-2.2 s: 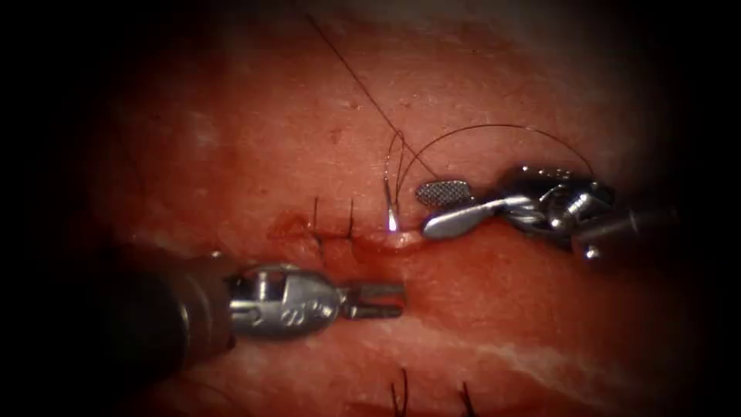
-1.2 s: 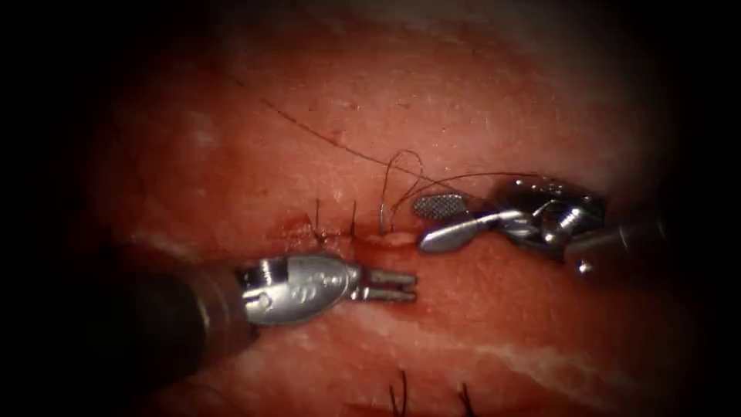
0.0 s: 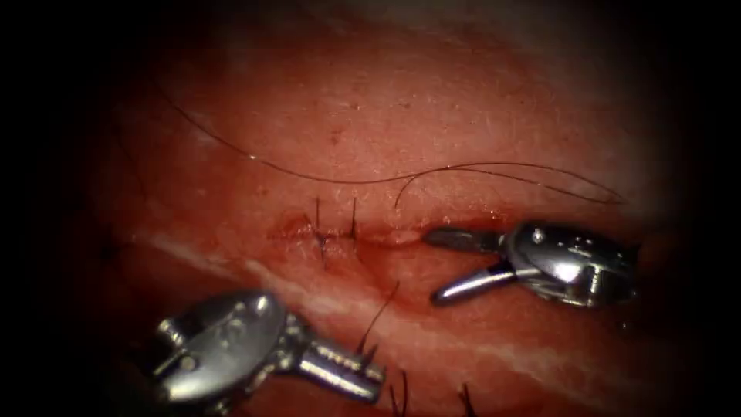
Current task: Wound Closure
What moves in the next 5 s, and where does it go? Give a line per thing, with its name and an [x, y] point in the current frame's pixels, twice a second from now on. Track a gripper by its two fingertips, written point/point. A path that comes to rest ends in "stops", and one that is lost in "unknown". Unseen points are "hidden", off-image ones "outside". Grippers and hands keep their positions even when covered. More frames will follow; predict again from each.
curved suture needle: [366, 353] [357, 362] [342, 363] [313, 315] [291, 240] [230, 291] [205, 311] [170, 284] hidden hidden hidden
thin black suture thread: [417, 177] [414, 186] [412, 186] [402, 191] [382, 203] [370, 208] [366, 211] [351, 252] [306, 267] [295, 259] [310, 261]
left gripper: [384, 374]/[376, 395] [376, 385]/[368, 406] [362, 386]/[355, 409] [336, 341]/[332, 365] [280, 247]/[282, 268] [208, 307]/[211, 334] [178, 330]/[176, 360] [141, 300]/[138, 327] outside outside outside
right gripper: [425, 236]/[433, 300] [384, 249]/[392, 312] [370, 265]/[374, 295] [384, 283]/[387, 290] [364, 334]/[366, 344] [411, 257]/[412, 328] [402, 267]/[404, 285] [412, 382]/[414, 389] [427, 326]/[423, 390] [405, 266]/[399, 332] outside

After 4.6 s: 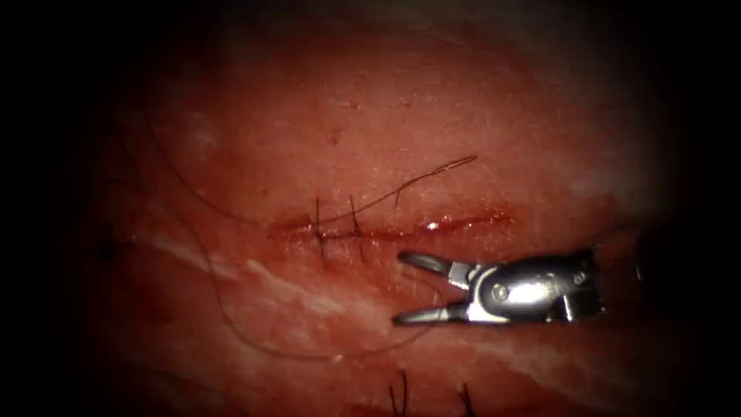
curved suture needle: hidden hidden [101, 196] [92, 183] [99, 180] [108, 185] [109, 187] [109, 188] stops
thin black suture thread: [295, 257] [314, 261] [332, 266] [318, 270] [307, 269] [308, 268] [311, 271] [313, 271] [313, 269] [313, 267] [298, 233]
left gripper: outside outside [64, 220]/[64, 233] outside [81, 197]/[82, 210] [82, 198]/[83, 211] [84, 200]/[85, 213] [85, 202]/[86, 214] stops
right gripper: [398, 256]/[393, 320] outside outside [431, 290]/[424, 363] [413, 285]/[410, 320] [402, 305]/[400, 326] [405, 345]/[398, 383] [405, 359]/[397, 401] [401, 334]/[397, 361] [398, 309]/[396, 321] [405, 297]/[399, 329]

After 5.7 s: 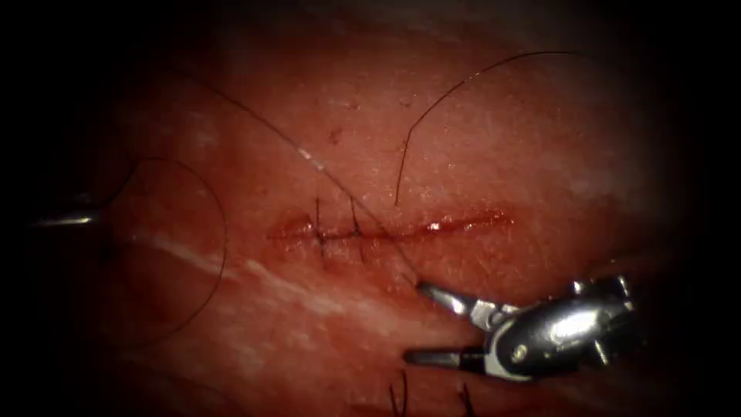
curved suture needle: [117, 195] [116, 195] [116, 195] [116, 195] [117, 195] [118, 195] [123, 197] [129, 200] [132, 202] stops
thin black suture thread: [272, 174] [282, 171] [272, 180] [272, 180] [276, 199] [282, 231] [301, 268] [323, 307] [339, 330] [347, 330] [345, 328]
left gripper: [94, 204]/[96, 219] [93, 205]/[94, 220] [94, 205]/[95, 220] [93, 206]/[94, 221] [93, 205]/[95, 220] [95, 204]/[97, 219] [100, 205]/[102, 221] [107, 206]/[109, 223] [111, 208]/[112, 225] stops
right gripper: [418, 285]/[404, 357] [399, 283]/[398, 292] [403, 351]/[402, 360] [422, 282]/[410, 333] [420, 278]/[409, 326] [405, 318]/[403, 333] [437, 297]/[432, 327] [481, 261]/[470, 317] [486, 212]/[471, 281] [432, 142]/[417, 204] [410, 143]/[402, 180]

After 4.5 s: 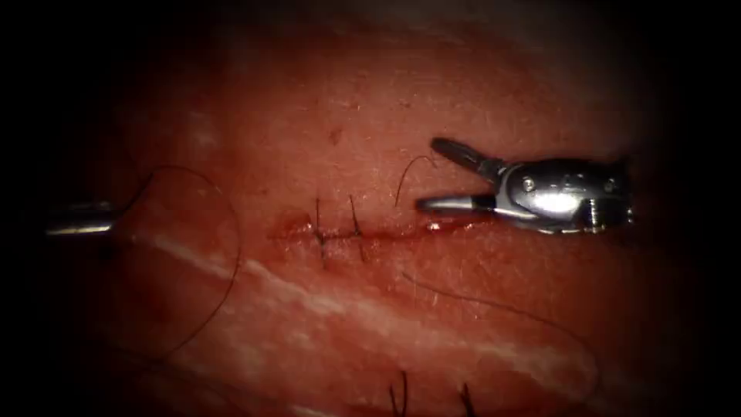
curved suture needle: [133, 202] [134, 203] [135, 204] [151, 195] [230, 146] [248, 134] stops
left gripper: [111, 208]/[112, 226] [113, 210]/[114, 227] [114, 211]/[115, 229] [131, 202]/[133, 219] [131, 140]/[153, 219] [218, 159]/[233, 288] [329, 202]/[329, 372] [494, 284]/[479, 412] [564, 291]/[556, 388] [577, 272]/[571, 345] [539, 263]/[540, 366]
right gripper: [432, 142]/[417, 204] [410, 143]/[402, 180] [389, 144]/[386, 156] [388, 130]/[384, 175] [427, 153]/[422, 209] [443, 173]/[440, 229] [450, 189]/[449, 246] [449, 190]/[447, 248] [449, 188]/[445, 245] [446, 186]/[442, 242] [445, 183]/[439, 240]

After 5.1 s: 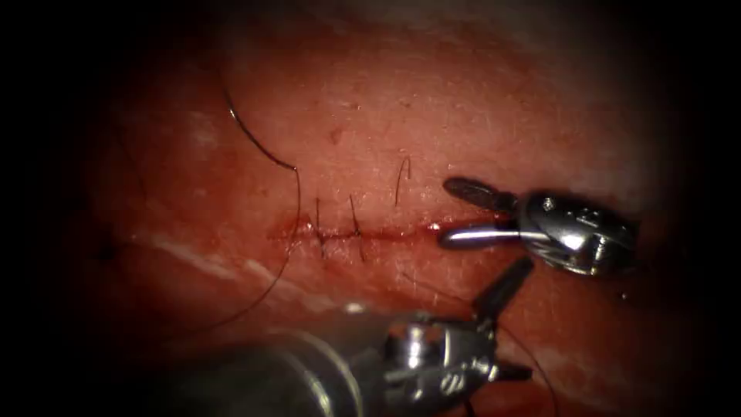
thin black suture thread: [347, 331] [330, 330] [313, 328] [295, 327] [295, 327] [295, 327] [292, 332] [293, 331] [298, 321] [305, 309] [307, 302]
left gripper: [529, 262]/[531, 373] [498, 292]/[499, 371] [467, 322]/[467, 370] [437, 352]/[434, 368] [437, 353]/[434, 368] [434, 359]/[432, 374] [429, 376]/[426, 393] [429, 376]/[427, 392] [401, 284]/[377, 412] [364, 230]/[359, 403] [377, 258]/[371, 352]
right gripper: [445, 183]/[439, 240] [436, 202]/[432, 266] [428, 221]/[426, 292] [419, 240]/[419, 317] [391, 267]/[400, 343] [376, 286]/[389, 363] [374, 299]/[387, 374] [366, 332]/[370, 354] [401, 304]/[401, 315] [443, 262]/[444, 273] [454, 236]/[455, 245]

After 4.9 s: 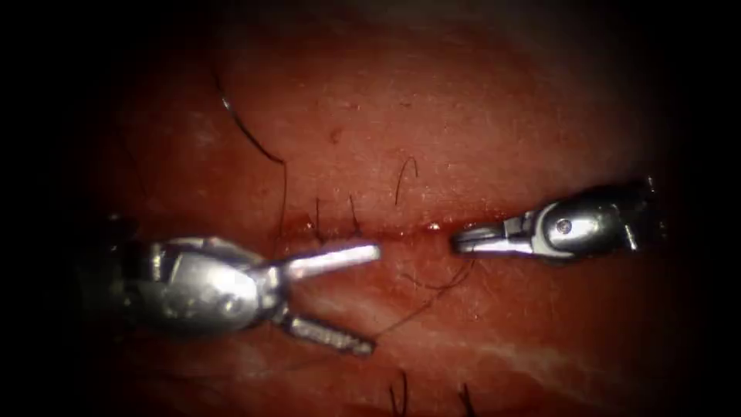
thin black suture thread: [307, 302] [308, 300] [308, 300] [307, 301] [311, 293] [315, 283] [316, 275] [320, 271] [325, 268] [330, 271] [336, 278]
left gripper: [379, 253]/[374, 349] [372, 278]/[360, 363] [358, 298]/[349, 356] [343, 318]/[338, 344] [318, 287]/[314, 305] [293, 256]/[289, 272] [281, 245]/[278, 260] [309, 238]/[307, 252] [337, 231]/[337, 244] [349, 262]/[349, 275] [351, 308]/[351, 321]
right gripper: [453, 237]/[454, 247] [458, 229]/[459, 238] [458, 230]/[459, 239] [456, 233]/[458, 242] [463, 262]/[467, 308] [508, 270]/[516, 345] [573, 249]/[581, 318] [489, 264]/[495, 310] [406, 280]/[409, 302] [367, 251]/[367, 289] [359, 204]/[357, 277]

